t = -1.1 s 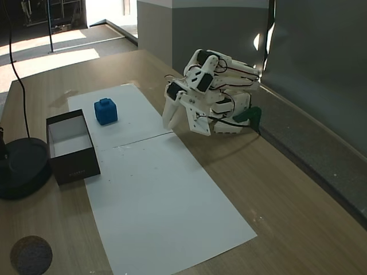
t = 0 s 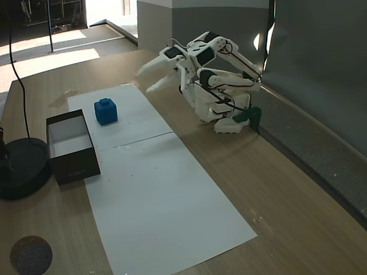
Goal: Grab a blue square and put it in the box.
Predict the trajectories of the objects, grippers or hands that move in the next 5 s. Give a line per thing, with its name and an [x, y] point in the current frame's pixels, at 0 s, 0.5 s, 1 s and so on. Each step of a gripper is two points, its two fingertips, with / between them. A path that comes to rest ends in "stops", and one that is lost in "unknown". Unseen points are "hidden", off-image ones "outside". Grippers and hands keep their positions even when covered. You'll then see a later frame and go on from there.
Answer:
blue block: [106, 112] [106, 112] [106, 112] [103, 110] [97, 107] [74, 73] [70, 131] [68, 147] stops
gripper: [145, 92]/[136, 79] [133, 90]/[107, 82] [119, 106]/[94, 105] [118, 113]/[99, 113] [107, 108]/[93, 108] [84, 82]/[67, 76] [84, 133]/[68, 133] [84, 116]/[64, 114] [136, 10]/[136, 10] [169, 40]/[169, 40] [158, 62]/[158, 62]

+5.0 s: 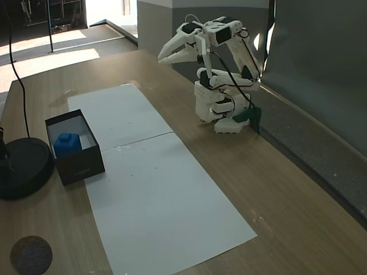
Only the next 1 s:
gripper: [158, 62]/[158, 62] [147, 111]/[147, 111] [157, 128]/[157, 128]

